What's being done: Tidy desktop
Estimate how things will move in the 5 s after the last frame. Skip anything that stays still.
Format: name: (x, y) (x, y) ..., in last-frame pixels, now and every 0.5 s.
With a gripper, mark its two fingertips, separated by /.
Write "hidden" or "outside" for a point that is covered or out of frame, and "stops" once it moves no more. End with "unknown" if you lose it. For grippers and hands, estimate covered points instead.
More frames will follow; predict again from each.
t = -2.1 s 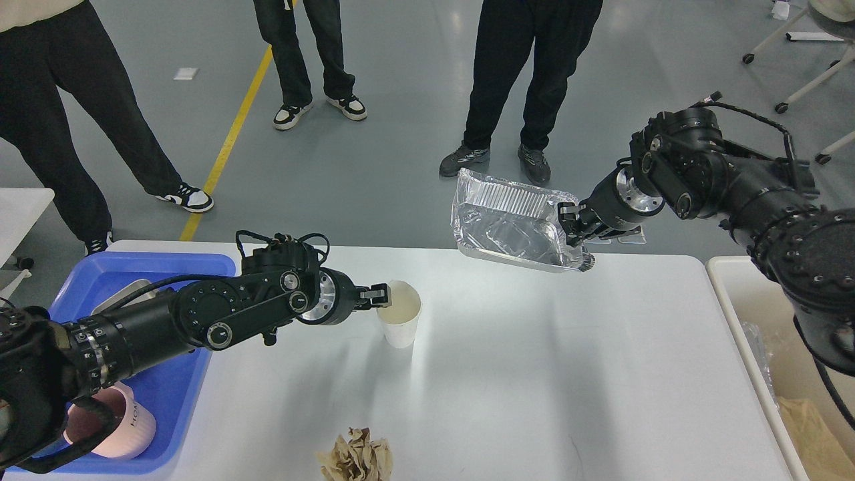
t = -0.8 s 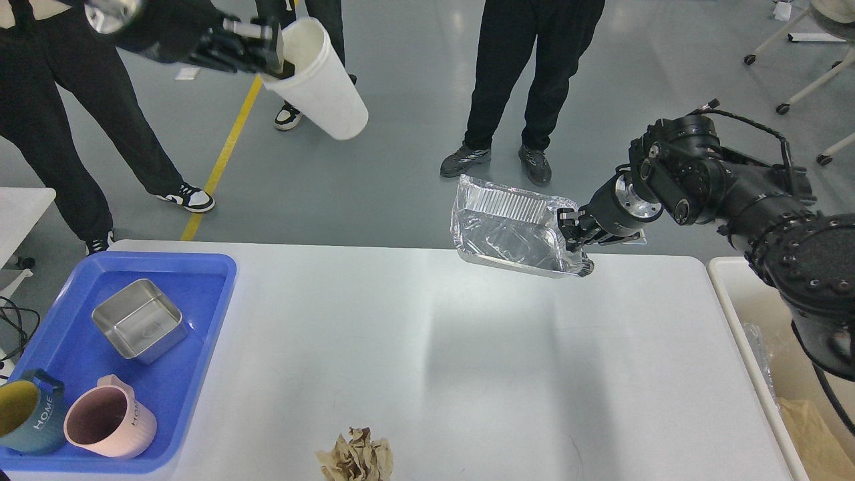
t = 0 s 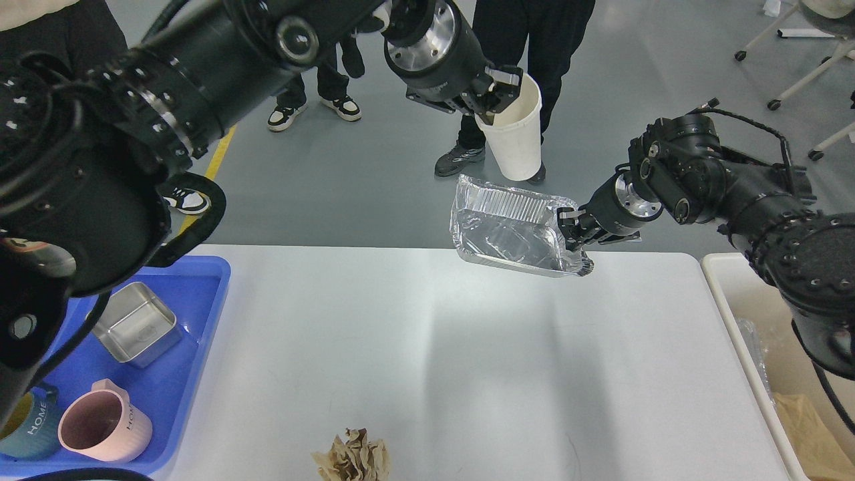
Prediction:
white paper cup: (512, 126) (507, 184) (514, 203) (536, 212) (549, 215) (544, 217) (539, 221) (528, 222) (522, 222) (524, 226) (530, 222)
aluminium foil tray: (518, 228) (518, 229) (515, 231) (514, 231) (514, 231) (510, 233) (505, 237) (495, 237) (490, 237) (492, 238) (498, 234)
robot's left gripper: (490, 105)/(490, 105) (485, 170)/(485, 170) (510, 165)/(453, 167) (572, 97)/(504, 107) outside (264, 162)/(222, 193) (164, 217)/(131, 256) (226, 278)/(187, 311) (371, 454)/(320, 459) (352, 462)/(305, 464) (345, 463)/(344, 463)
robot's right gripper: (566, 242)/(566, 242) (566, 241)/(566, 241) (565, 241)/(565, 241) (565, 238)/(565, 238) (565, 238)/(565, 238) (562, 241)/(562, 241) (557, 245)/(557, 245) (546, 243)/(546, 243) stops

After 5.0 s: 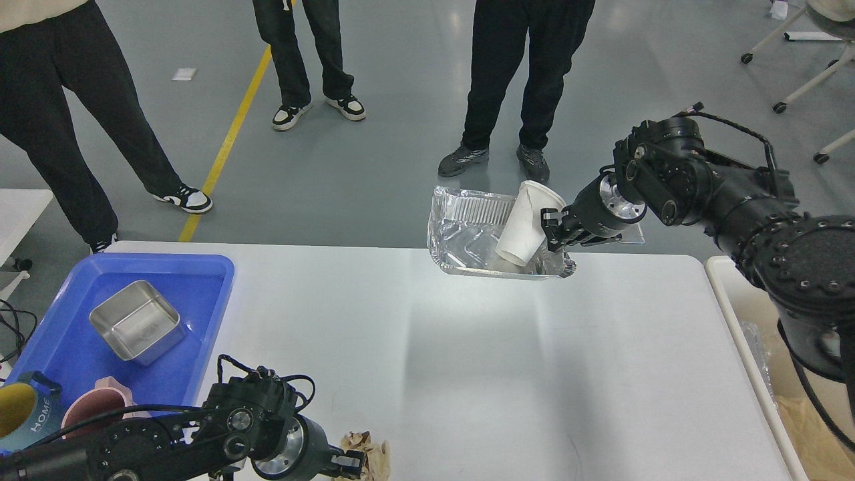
white paper cup: (530, 222) (527, 220) (519, 219) (512, 218) (510, 215) (509, 215) (510, 216) (515, 215) (533, 211) (677, 206) (809, 305)
aluminium foil tray: (498, 234) (496, 231) (488, 230) (481, 228) (479, 222) (478, 218) (481, 219) (487, 217) (506, 209) (645, 186) (780, 272)
crumpled brown paper: (357, 462) (321, 366) (271, 229) (224, 94) (348, 124) (475, 166) (466, 188) (462, 204) (480, 195) (649, 168) (787, 254)
robot's left gripper: (345, 463)/(344, 463) (338, 461)/(338, 461) (266, 263)/(266, 263) (205, 75)/(205, 75) (407, 81)/(407, 81) (452, 158)/(452, 158) (471, 161)/(416, 177) (489, 92)/(440, 130) (241, 138)/(267, 190) (242, 157)/(272, 205) (244, 160)/(273, 208)
robot's right gripper: (547, 244)/(547, 244) (552, 242)/(552, 242) (546, 238)/(546, 238) (533, 236)/(533, 236) (532, 227)/(532, 227) (531, 224)/(531, 224) (533, 225)/(533, 225) (537, 227)/(537, 227) (549, 231)/(549, 231) (702, 225)/(702, 225) (820, 341)/(820, 341)

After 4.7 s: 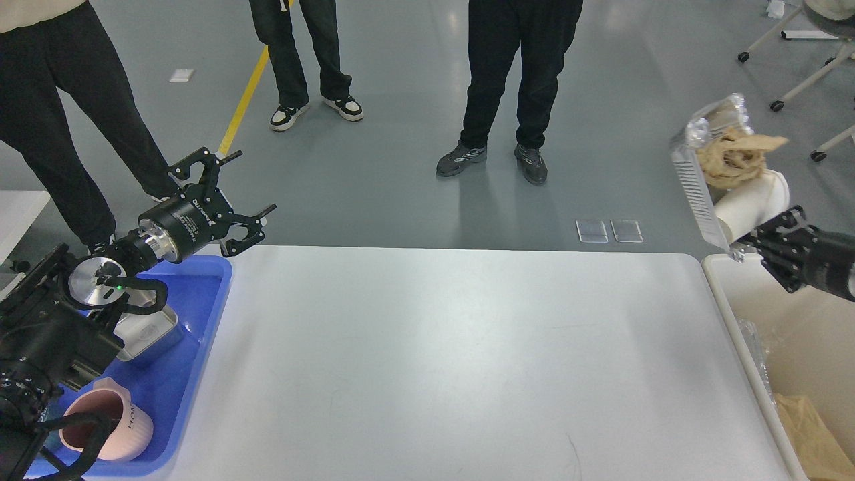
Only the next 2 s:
white paper cup: (752, 204) (838, 358) (833, 398) (791, 409) (787, 390)
aluminium foil tray: (716, 175) (814, 323) (815, 356) (792, 409) (800, 425)
crumpled brown paper: (736, 158) (814, 304) (808, 341) (768, 367) hidden
robot's left gripper: (242, 155)/(272, 203) (249, 162)/(278, 209) (256, 168)/(285, 216) (260, 169)/(289, 217) (259, 159)/(288, 208)
robot's right gripper: (770, 246)/(770, 246) (852, 372)/(852, 372) outside outside (810, 131)/(760, 176)

